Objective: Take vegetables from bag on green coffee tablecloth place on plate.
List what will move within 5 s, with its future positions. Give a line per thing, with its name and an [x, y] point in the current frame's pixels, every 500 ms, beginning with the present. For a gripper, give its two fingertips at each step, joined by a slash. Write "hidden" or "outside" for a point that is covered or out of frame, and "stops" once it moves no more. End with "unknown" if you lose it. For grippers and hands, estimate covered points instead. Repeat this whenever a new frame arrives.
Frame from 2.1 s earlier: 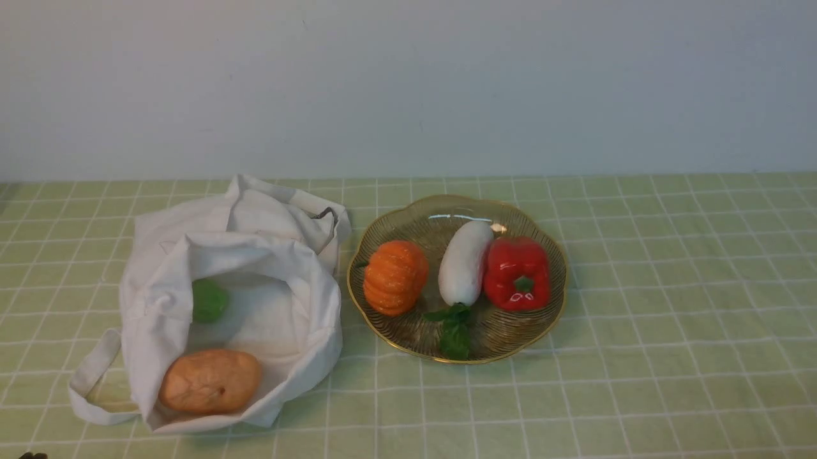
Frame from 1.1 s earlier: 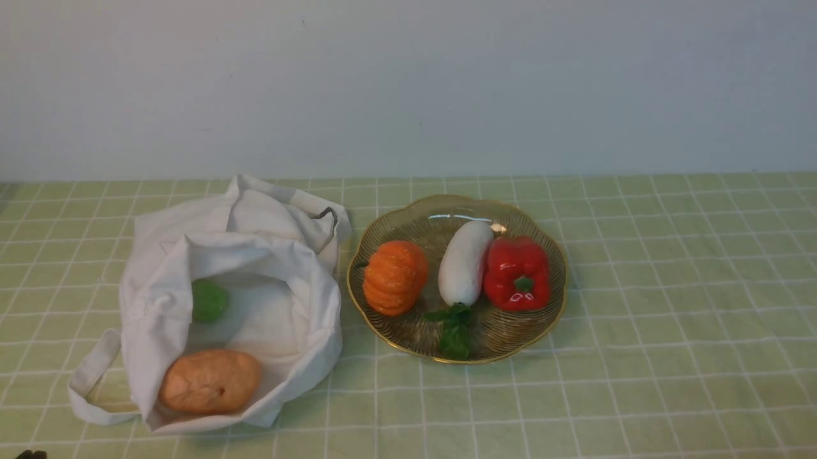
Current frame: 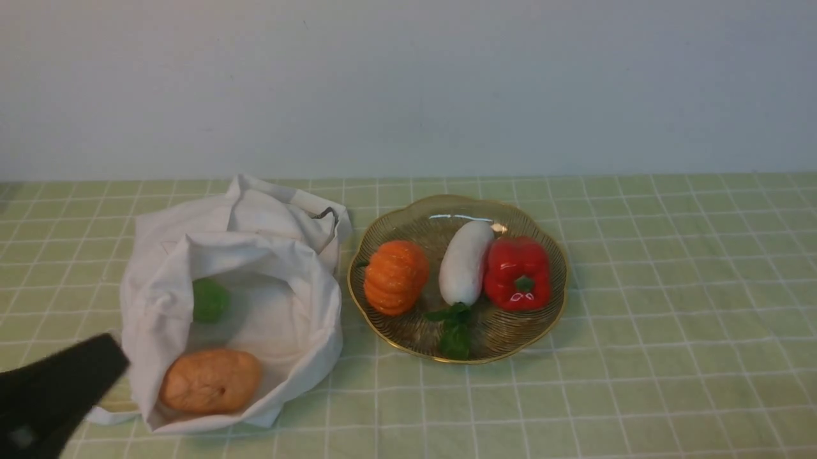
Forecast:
green cucumber: [207, 274] [207, 274] [207, 274] [202, 271] hidden hidden [200, 264] hidden [221, 300] [245, 284] [397, 249]
white cloth bag: [225, 303] [225, 303] [223, 305] [214, 302] [208, 301] [207, 298] stops
brown potato: [209, 381] [209, 381] [208, 381] [196, 376] [189, 372] [189, 368] [188, 363] [187, 363] [181, 375] [197, 365] [201, 362]
robot's left gripper: [110, 348]/[110, 348] [243, 373]/[243, 373] [194, 317]/[199, 317] [130, 268]/[176, 267] [206, 321]/[251, 314] [159, 303]/[200, 290] [160, 304]/[198, 289] [167, 296]/[195, 288] [190, 322]/[222, 320] [188, 304]/[226, 306] [373, 248]/[403, 244]

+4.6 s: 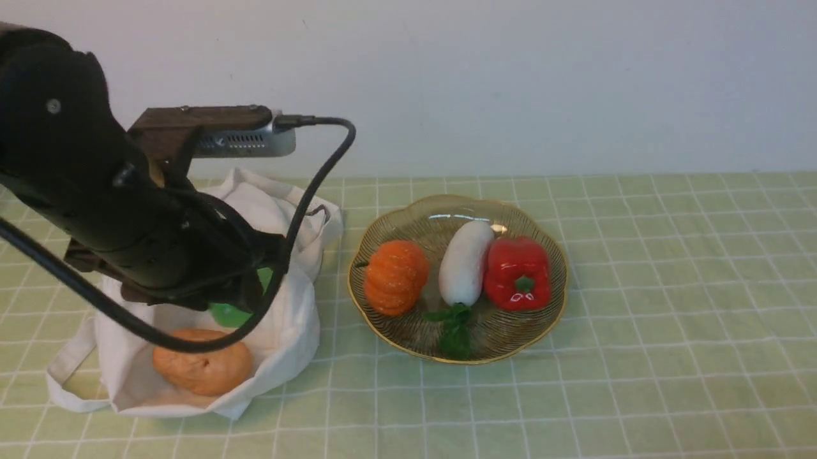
green cucumber: [251, 280] [433, 241] [440, 263] [420, 291] stops
small orange pumpkin: [394, 277] [394, 277] [392, 277] [387, 263] [390, 253] stops
robot's left gripper: [208, 301]/[245, 302] [410, 260]/[438, 258] [416, 276]/[457, 272] [439, 241]/[492, 243] [264, 212]/[264, 212] [102, 440]/[102, 440] [121, 426]/[121, 426] [123, 428]/[123, 428] [90, 419]/[90, 419] outside outside

